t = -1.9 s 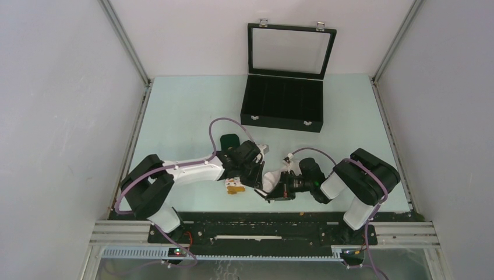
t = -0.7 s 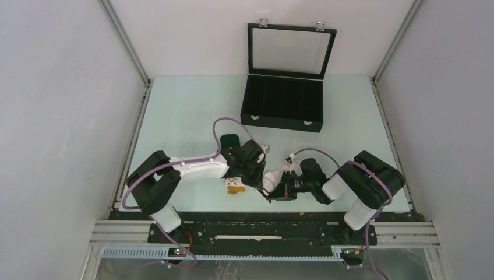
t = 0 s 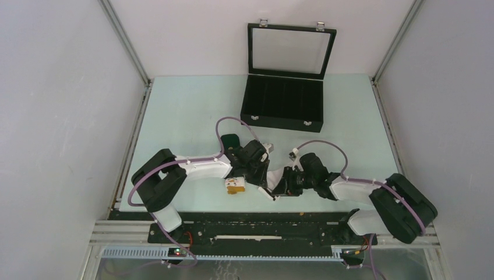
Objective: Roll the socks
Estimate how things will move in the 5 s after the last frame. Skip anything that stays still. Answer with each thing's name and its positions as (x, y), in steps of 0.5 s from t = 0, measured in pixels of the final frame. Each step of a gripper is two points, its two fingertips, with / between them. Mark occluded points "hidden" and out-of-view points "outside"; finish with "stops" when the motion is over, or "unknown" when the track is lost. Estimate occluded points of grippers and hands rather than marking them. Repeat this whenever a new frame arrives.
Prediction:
left gripper: (265, 187)/(267, 186) (266, 187)/(268, 186) (266, 187)/(268, 186) (265, 187)/(268, 186) (265, 187)/(267, 186) (262, 186)/(264, 185) (254, 181)/(256, 180) (250, 181)/(253, 179) (252, 184)/(254, 183) (256, 187)/(259, 186) (259, 186)/(261, 185)
right gripper: (272, 191)/(274, 194) (279, 172)/(286, 177) (271, 184)/(280, 189) (267, 198)/(274, 202) (265, 197)/(268, 201) (262, 196)/(265, 199) (262, 195)/(264, 198) (262, 195)/(264, 197) stops

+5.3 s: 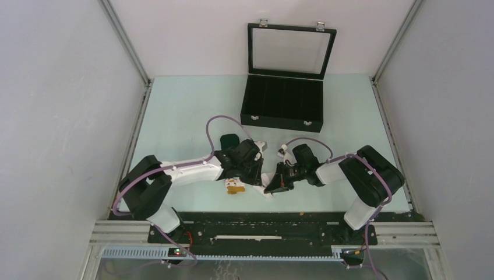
right gripper: (263, 191)/(265, 193) (265, 189)/(268, 192) (268, 180)/(274, 183) (266, 191)/(272, 195) (264, 196)/(268, 200) (260, 195)/(263, 199) (259, 193)/(261, 196) (261, 190)/(263, 193) (266, 187)/(268, 190) (270, 187)/(271, 189) (271, 187)/(272, 190)

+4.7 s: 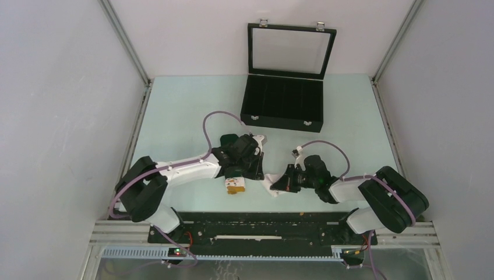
right gripper: (270, 187)/(272, 190) (271, 187)/(272, 190) (272, 187)/(273, 190) (276, 179)/(280, 184) (282, 166)/(291, 173) (281, 166)/(294, 176) (274, 185)/(282, 196) (264, 190)/(272, 201) (261, 190)/(268, 200) (261, 192)/(267, 200) (262, 196)/(266, 203)

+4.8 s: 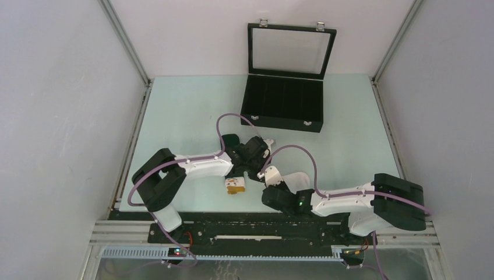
white sock with black stripes: (287, 184) (278, 187) (269, 190) (263, 192) stops
left gripper: (268, 183)/(270, 182) (263, 182)/(265, 181) (257, 182)/(260, 180) (255, 182)/(257, 180) (256, 185)/(259, 183) (258, 188)/(260, 186) (258, 188)/(261, 186) (258, 185)/(261, 183) (258, 183)/(261, 181) (252, 197)/(254, 196) (254, 200)/(256, 198)
right gripper: (262, 195)/(266, 202) (262, 199)/(265, 205) (261, 203)/(263, 207) (261, 206)/(263, 209) (262, 205)/(264, 208) (264, 205)/(266, 208) (263, 204)/(264, 206) stops

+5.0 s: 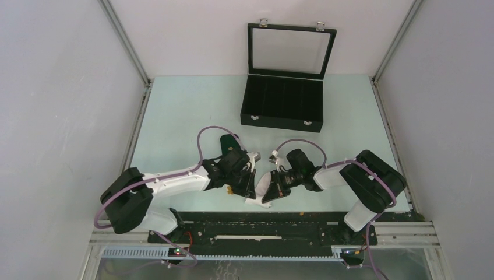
right gripper: (262, 201)/(263, 203) (262, 201)/(263, 203) (264, 197)/(267, 199) (271, 178)/(280, 182) (278, 169)/(272, 183) (269, 188)/(264, 209) (266, 194)/(261, 215) (259, 201)/(258, 213) (257, 202)/(257, 211) stops

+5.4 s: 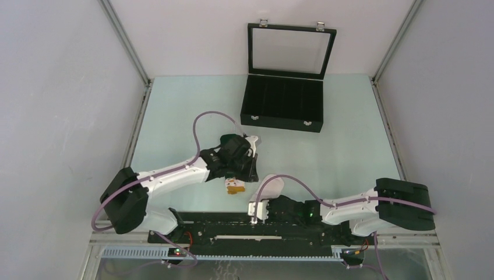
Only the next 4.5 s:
right gripper: (256, 207)/(257, 210) (256, 208)/(257, 212) (257, 208)/(258, 211) (265, 206)/(266, 209) (265, 205)/(267, 208) (263, 203)/(264, 205) (262, 201)/(263, 203) (262, 199)/(264, 201) stops

